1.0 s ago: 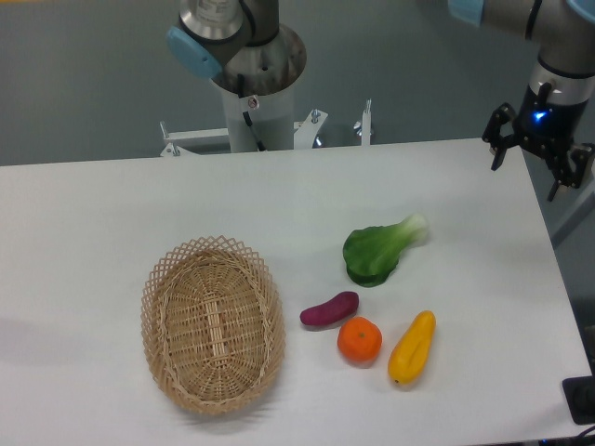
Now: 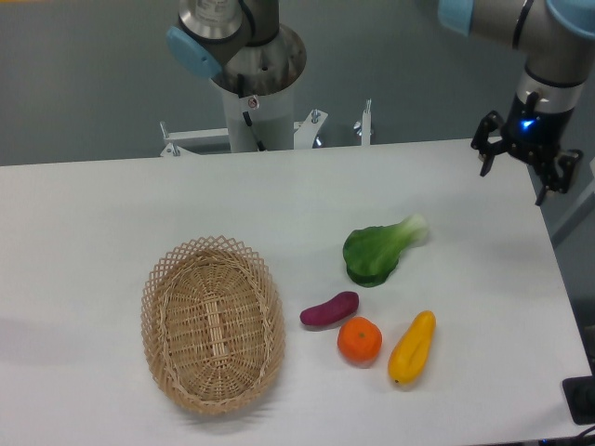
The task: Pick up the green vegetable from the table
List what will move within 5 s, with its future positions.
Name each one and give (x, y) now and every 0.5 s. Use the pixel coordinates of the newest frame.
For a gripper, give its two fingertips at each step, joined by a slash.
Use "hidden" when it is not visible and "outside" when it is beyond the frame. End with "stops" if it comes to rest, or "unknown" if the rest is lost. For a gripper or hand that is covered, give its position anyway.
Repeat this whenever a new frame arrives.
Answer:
green bok choy: (380, 251) (380, 251) (380, 251) (380, 251) (380, 251) (380, 252) (382, 253) (398, 245) (420, 244) (453, 253) (458, 261)
gripper: (540, 200)/(489, 174) (471, 216)/(426, 191) (429, 227)/(398, 194) (428, 232)/(399, 198) (422, 239)/(393, 206) (419, 240)/(395, 212) (415, 235)/(403, 223) (431, 226)/(419, 214) (454, 221)/(439, 209) (483, 229)/(461, 221) (485, 238)/(463, 230)

